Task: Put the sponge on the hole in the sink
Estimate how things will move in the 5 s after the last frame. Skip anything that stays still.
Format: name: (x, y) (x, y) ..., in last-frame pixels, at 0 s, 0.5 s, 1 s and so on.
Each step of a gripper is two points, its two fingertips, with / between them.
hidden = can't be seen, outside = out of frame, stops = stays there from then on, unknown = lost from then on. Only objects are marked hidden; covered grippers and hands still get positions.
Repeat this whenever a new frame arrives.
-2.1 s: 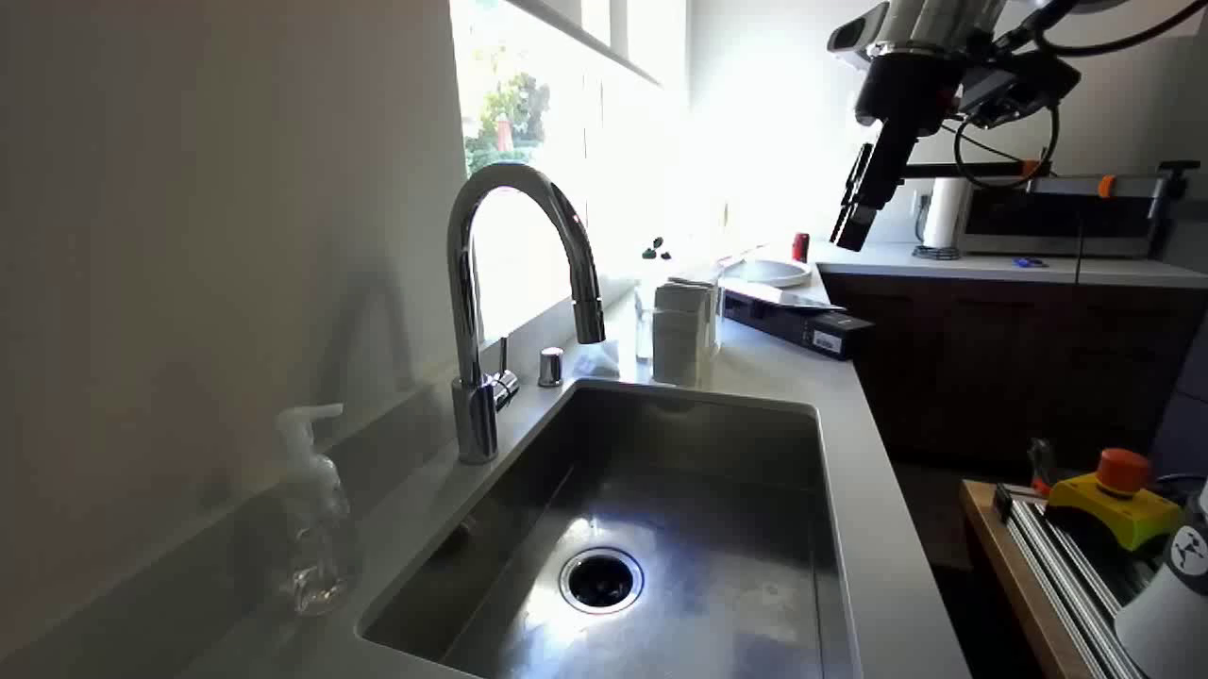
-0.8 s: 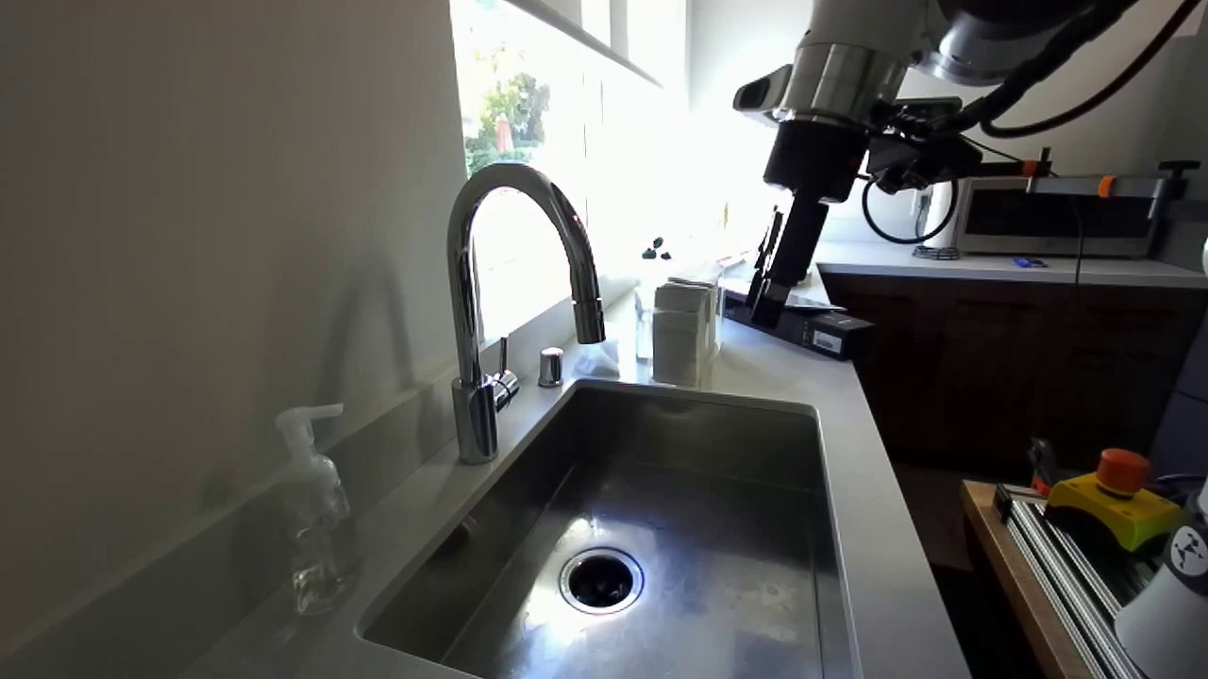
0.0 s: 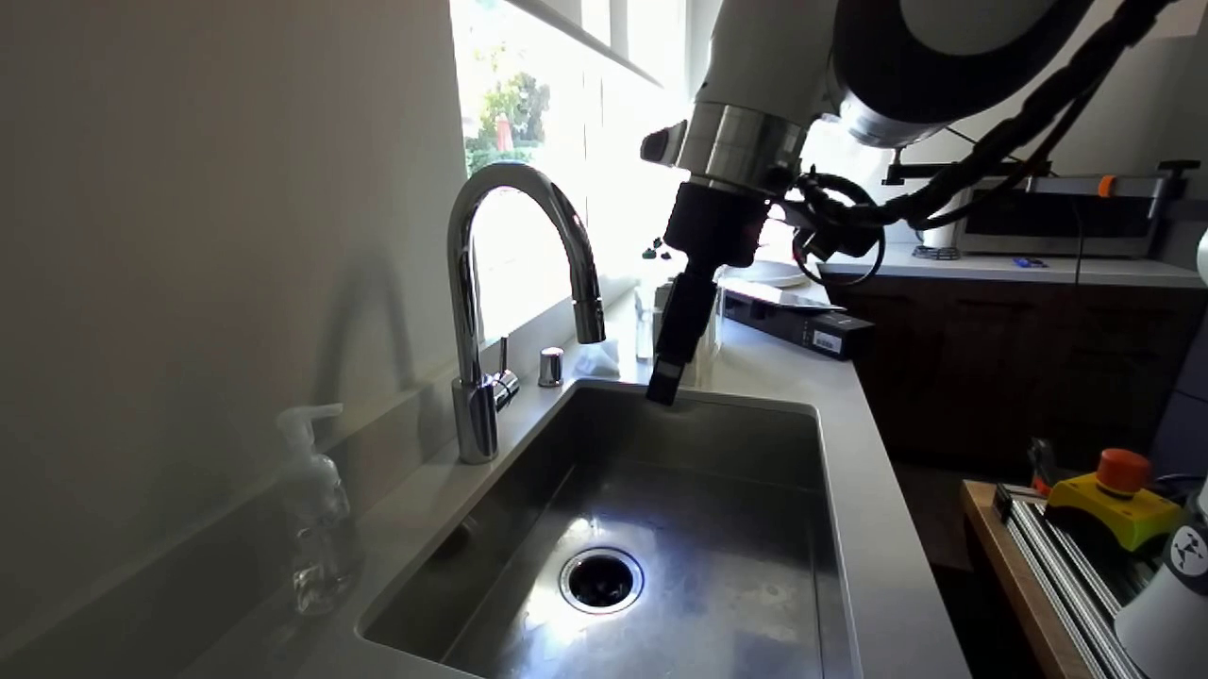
gripper: (669, 367)/(660, 401) (656, 371)/(645, 405) (624, 371)/(592, 405) (584, 416)/(536, 454) (540, 464)/(481, 512) (512, 486)/(449, 541) (512, 485)/(449, 540) (507, 521)/(447, 603) (519, 562)/outside (497, 601)/outside (492, 644)/outside

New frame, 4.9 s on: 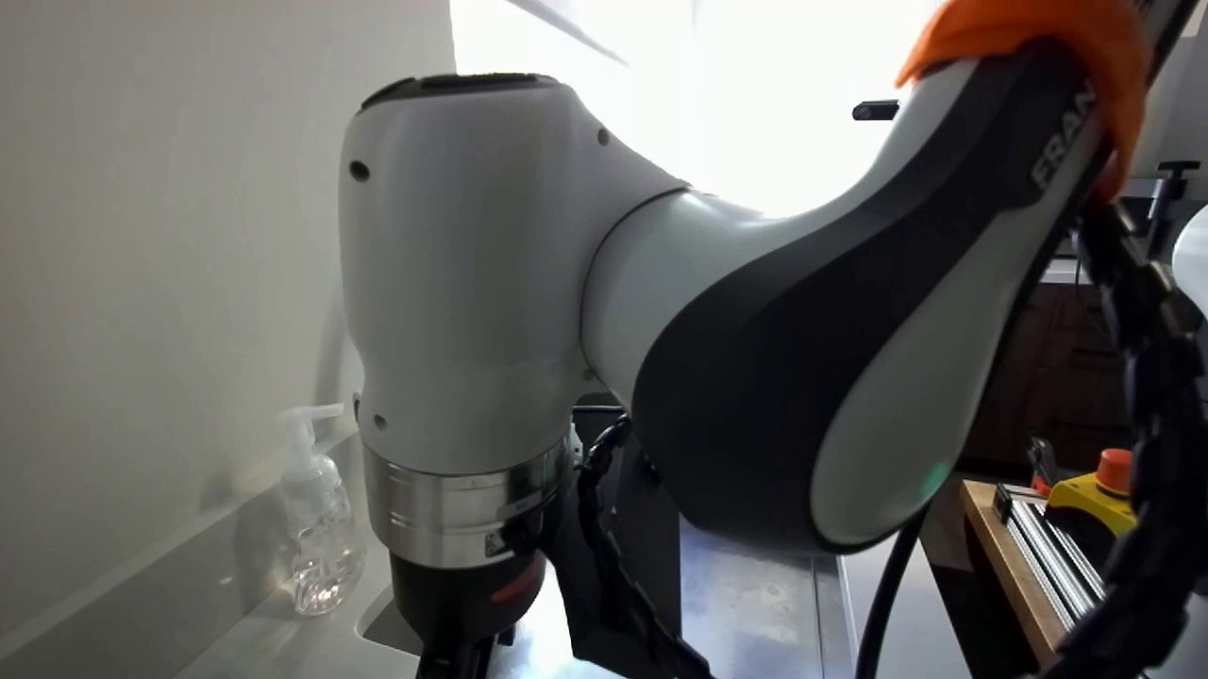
blue sponge: hidden hidden hidden hidden hidden hidden hidden hidden hidden (546, 671) (592, 640)
gripper: (494, 638)/outside (502, 659)/outside (505, 665)/outside outside outside outside outside outside outside (537, 658)/outside (590, 611)/(542, 655)

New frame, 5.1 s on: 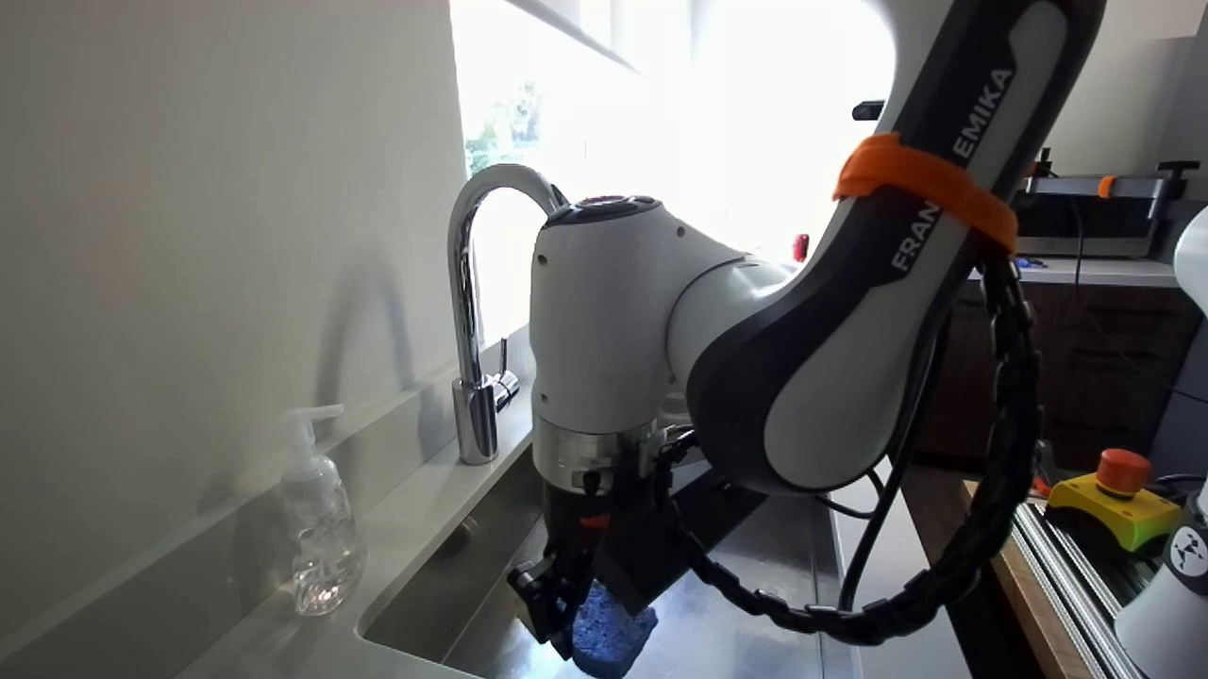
blue sponge: (608, 630) (631, 609) (654, 588) (669, 566) (666, 542) (672, 518) (667, 507) (650, 522) (630, 547) (613, 587) (613, 587)
gripper: (610, 605)/(562, 645) (666, 574)/(621, 602) (679, 561)/(635, 588) (675, 555)/(630, 579) (672, 531)/(631, 552) (680, 511)/(643, 531) (671, 495)/(638, 516) (653, 500)/(623, 522) (649, 502)/(613, 531) (654, 497)/(612, 532) (658, 491)/(617, 525)

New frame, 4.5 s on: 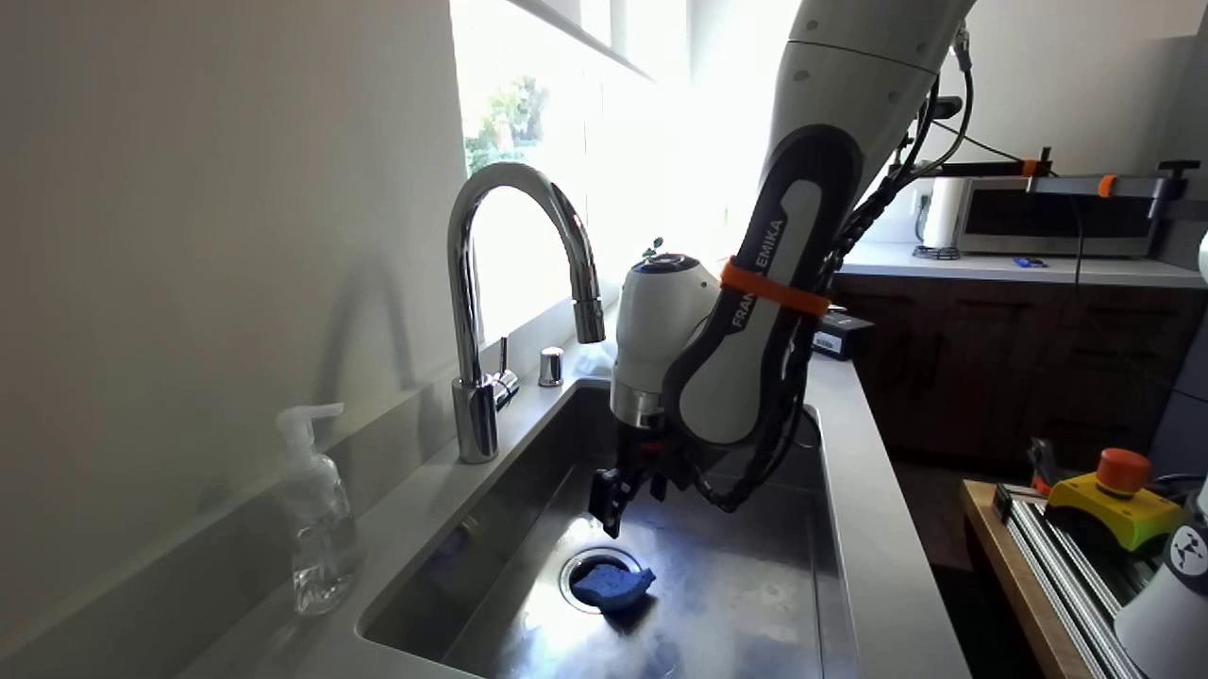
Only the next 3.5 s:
gripper: (653, 498)/(612, 532) (657, 492)/(616, 526) (668, 483)/(629, 517) (679, 477)/(640, 510) (693, 464)/(655, 496) (708, 446)/(673, 478) (717, 429)/(687, 463) (739, 412)/(706, 446)

